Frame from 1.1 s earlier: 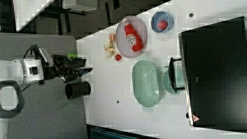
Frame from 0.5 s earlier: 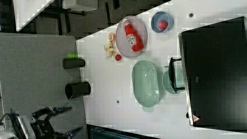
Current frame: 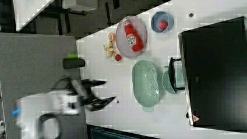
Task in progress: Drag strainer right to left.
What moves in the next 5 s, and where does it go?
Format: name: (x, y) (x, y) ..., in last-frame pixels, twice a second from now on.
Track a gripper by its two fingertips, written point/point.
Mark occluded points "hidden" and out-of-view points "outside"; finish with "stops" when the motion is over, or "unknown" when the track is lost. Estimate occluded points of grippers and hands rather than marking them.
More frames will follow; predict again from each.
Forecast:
green oval strainer: (146, 84) (146, 84) (144, 83) (142, 82) (140, 82) (135, 82) (129, 82) (121, 83) (115, 84) (109, 85) (105, 86)
robot gripper: (107, 82)/(117, 97) (129, 79)/(135, 94) (139, 77)/(142, 92) (139, 76)/(142, 91) (138, 75)/(141, 89) (133, 75)/(135, 89) (127, 75)/(128, 89) (119, 76)/(120, 89) (112, 77)/(114, 90) (107, 77)/(110, 91) (104, 79)/(106, 92)

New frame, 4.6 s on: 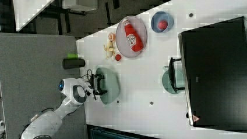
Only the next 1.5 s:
robot gripper: (106, 78)/(108, 91) (103, 79)/(106, 92) (103, 79)/(104, 92) (97, 78)/(99, 90)

